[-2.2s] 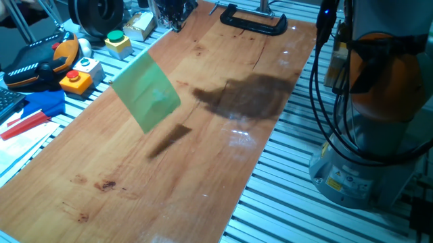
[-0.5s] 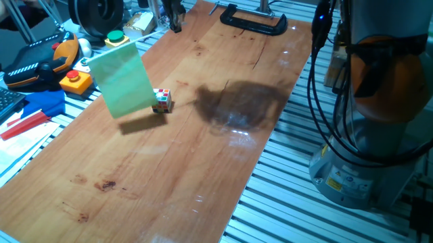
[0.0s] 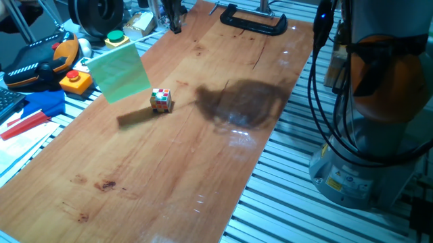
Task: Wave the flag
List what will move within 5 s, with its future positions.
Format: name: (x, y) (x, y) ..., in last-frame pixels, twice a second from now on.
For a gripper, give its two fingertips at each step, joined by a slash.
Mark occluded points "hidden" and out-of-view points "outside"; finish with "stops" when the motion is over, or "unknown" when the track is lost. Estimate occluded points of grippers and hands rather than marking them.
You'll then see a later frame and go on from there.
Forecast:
green flag on white stick: (121, 70) (122, 74) (130, 81) (135, 84) (145, 89) (156, 92) (168, 92) (180, 93) (190, 96) stops
gripper: (177, 30)/(177, 31) (176, 31)/(177, 32) (177, 30)/(178, 31) (178, 30)/(179, 30) (178, 30)/(179, 30) (178, 30)/(179, 30) (178, 31)/(179, 31) (177, 32)/(178, 32) (176, 37)/(177, 36) (174, 40)/(175, 40) (173, 41)/(174, 41)

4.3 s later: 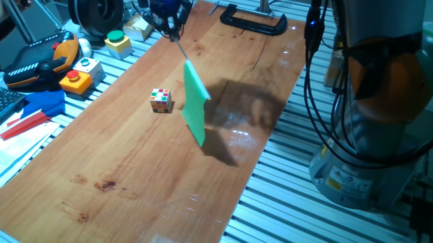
green flag on white stick: (194, 98) (191, 98) (189, 99) (175, 102) (167, 103) (163, 101) (158, 100) (144, 98) (137, 98) (130, 100) (128, 103)
gripper: (174, 39)/(175, 39) (173, 41)/(174, 40) (173, 41)/(174, 41) (173, 41)/(174, 41) (172, 40)/(174, 40) (172, 40)/(173, 40) (172, 39)/(173, 39) (173, 37)/(174, 37) (174, 38)/(174, 39) (174, 45)/(175, 46) (175, 53)/(176, 54)

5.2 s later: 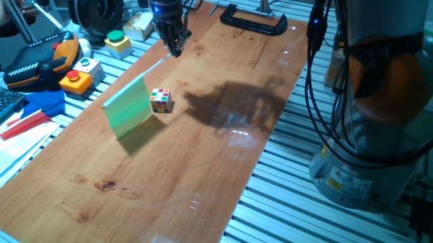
green flag on white stick: (129, 105) (135, 112) (142, 119) (147, 125) (151, 127) (154, 129) (158, 129) stops
gripper: (175, 53)/(176, 54) (173, 62)/(174, 62) (171, 68)/(172, 68) (170, 72)/(171, 72) (173, 75)/(174, 75) (174, 76)/(175, 76) (169, 77)/(179, 77) (170, 68)/(182, 67) (177, 57)/(177, 57) (178, 43)/(178, 43) (181, 30)/(181, 30)

